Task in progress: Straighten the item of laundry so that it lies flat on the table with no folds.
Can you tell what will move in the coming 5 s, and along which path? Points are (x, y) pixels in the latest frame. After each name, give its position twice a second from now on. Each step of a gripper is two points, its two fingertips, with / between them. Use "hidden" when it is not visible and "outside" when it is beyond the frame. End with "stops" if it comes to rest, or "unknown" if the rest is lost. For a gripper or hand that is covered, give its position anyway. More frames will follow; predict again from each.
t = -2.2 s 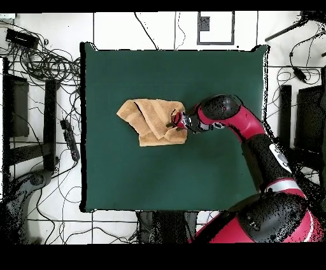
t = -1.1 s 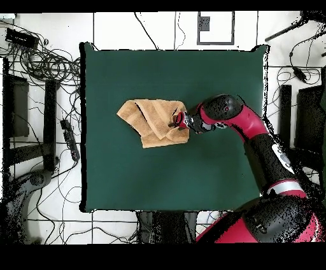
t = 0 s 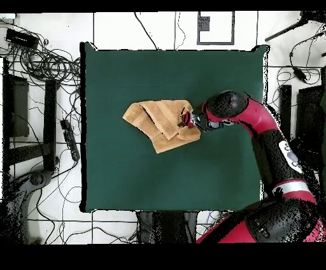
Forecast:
tan towel: (164, 123) (170, 123) (170, 123) (170, 123) (170, 123) (170, 123) (170, 123) (170, 123) (172, 124) (174, 124) (177, 124)
gripper: (180, 125)/(188, 126) (192, 123)/(200, 124) (199, 122)/(206, 125) (200, 121)/(207, 124) (199, 121)/(207, 123) (196, 119)/(204, 121) (202, 119)/(202, 119) (203, 121)/(203, 121) (209, 120)/(209, 120) (216, 116)/(216, 116) (220, 113)/(220, 113)

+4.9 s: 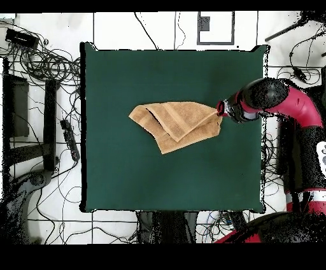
tan towel: (177, 124) (178, 124) (187, 122) (196, 120) stops
gripper: (220, 113)/(220, 113) (221, 114)/(221, 114) (231, 114)/(231, 114) (241, 111)/(245, 110) (241, 106)/(250, 105) (239, 104)/(248, 103) (227, 105)/(237, 104) (206, 102)/(216, 101) (198, 102)/(208, 102) (199, 107)/(208, 107) (197, 112)/(205, 114)

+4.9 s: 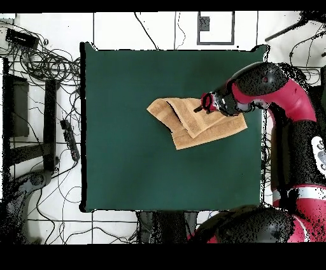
gripper: (198, 110)/(207, 111) (193, 116)/(201, 117) (184, 114)/(193, 115) (173, 114)/(181, 115) (166, 125)/(174, 127) (166, 139)/(175, 141) (171, 142)/(180, 143) (174, 141)/(183, 142) stops

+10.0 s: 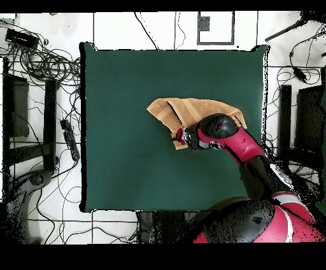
gripper: (173, 139)/(181, 142) (173, 139)/(181, 142) (173, 140)/(181, 142) (173, 140)/(181, 142) (173, 140)/(181, 142) (173, 140)/(181, 142) (172, 142)/(180, 145) (171, 144)/(178, 146) (171, 142)/(178, 145) (168, 142)/(175, 145) (163, 146)/(170, 148)

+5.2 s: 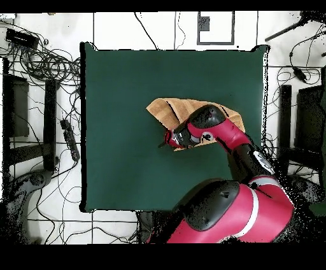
tan towel: (195, 122) (195, 122) (195, 122) (195, 122) (195, 122) (195, 122) (195, 122) (195, 122) (195, 122) (197, 120) (199, 117)
gripper: (161, 147)/(169, 149) (161, 147)/(169, 150) (167, 140)/(176, 141) (173, 124)/(183, 125) (176, 114)/(186, 117) (179, 110)/(189, 113) (173, 111)/(183, 113) (171, 116)/(181, 117) (175, 117)/(184, 117) (185, 116)/(194, 115) (195, 110)/(204, 109)

